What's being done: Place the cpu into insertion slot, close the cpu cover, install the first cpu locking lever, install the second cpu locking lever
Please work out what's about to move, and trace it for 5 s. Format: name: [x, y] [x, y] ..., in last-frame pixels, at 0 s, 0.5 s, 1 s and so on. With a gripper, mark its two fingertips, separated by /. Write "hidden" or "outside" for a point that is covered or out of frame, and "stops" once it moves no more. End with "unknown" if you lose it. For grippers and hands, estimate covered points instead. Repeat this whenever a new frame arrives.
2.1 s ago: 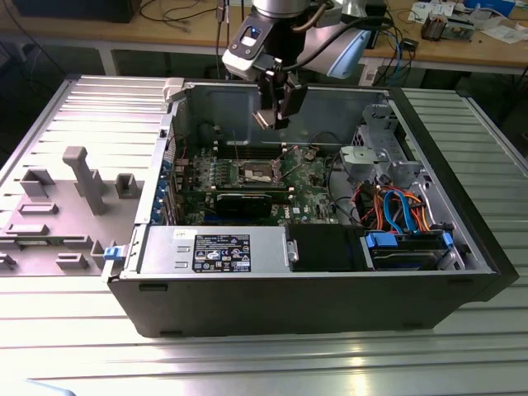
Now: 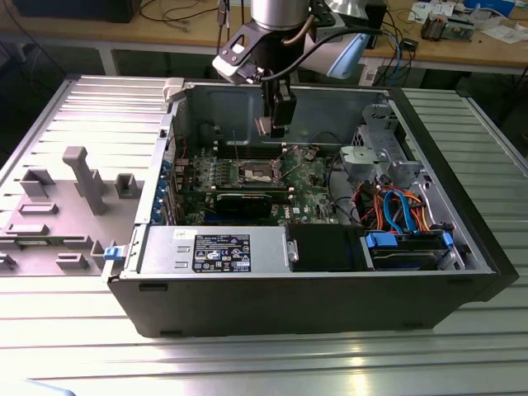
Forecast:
silver square CPU: [270, 125] [270, 125] [270, 125] [270, 127] [269, 131] [269, 134] [269, 134] [269, 135] [268, 135] [266, 138] [263, 141]
gripper: [276, 136]/[270, 120] [276, 136]/[270, 120] [276, 136]/[270, 120] [275, 137]/[270, 121] [274, 142]/[271, 125] [273, 146]/[270, 129] [273, 146]/[270, 129] [273, 146]/[270, 129] [273, 146]/[270, 130] [269, 149]/[267, 133] [266, 152]/[263, 135]

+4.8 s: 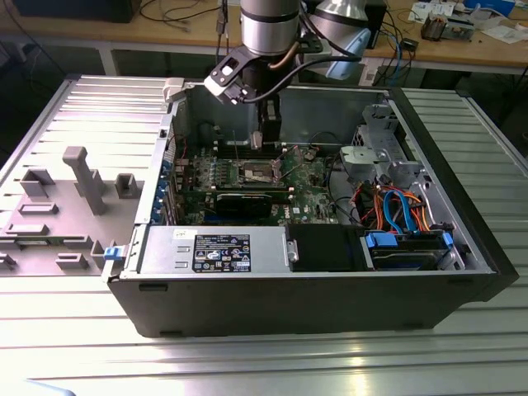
silver square CPU: [264, 140] [262, 142] [262, 146] [261, 148] [261, 150] [260, 152] [259, 153] [259, 155] [258, 157] stops
gripper: [267, 151]/[264, 134] [265, 153]/[262, 137] [264, 157]/[262, 141] [264, 159]/[262, 143] [263, 161]/[261, 145] [263, 162]/[261, 147] [260, 165]/[259, 149] stops

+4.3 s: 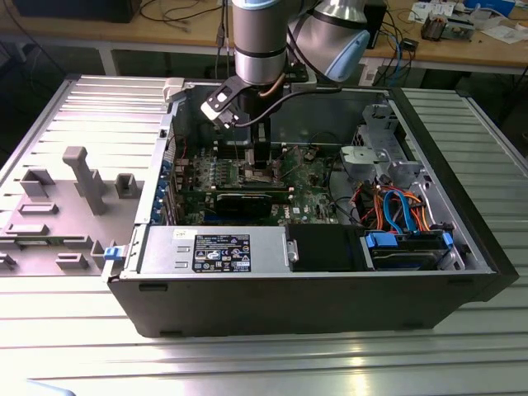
silver square CPU: [257, 158] [257, 160] [257, 161] [257, 163] [257, 166] [257, 168] stops
gripper: [260, 167]/[258, 151] [260, 168]/[258, 152] [259, 170]/[258, 155] [259, 173]/[258, 157] [259, 175]/[258, 160] [259, 178]/[258, 163] stops

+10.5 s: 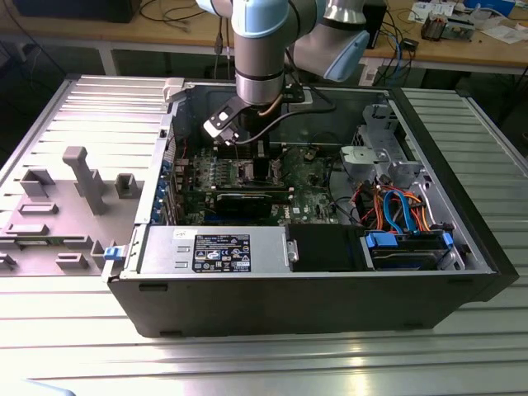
gripper: [259, 182]/[258, 164] [259, 181]/[258, 163] [258, 168]/[258, 168] [258, 168]/[258, 168] [258, 168]/[258, 168] [258, 168]/[258, 168] [258, 168]/[258, 168] [258, 168]/[258, 167] [259, 164]/[258, 163] [259, 161]/[259, 161] [259, 158]/[259, 158]

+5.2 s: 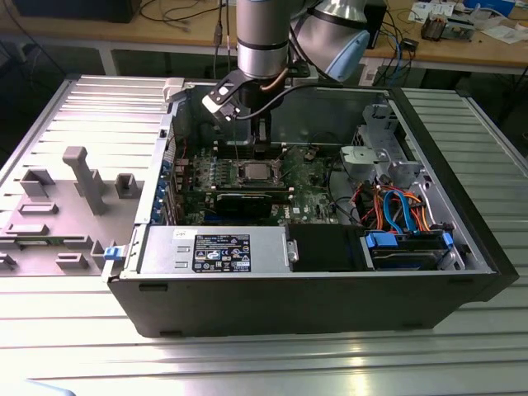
gripper: [259, 158]/[259, 158] [259, 158]/[259, 158] [259, 155]/[259, 155] [260, 152]/[260, 152] [260, 148]/[260, 148] [260, 146]/[260, 145] stops

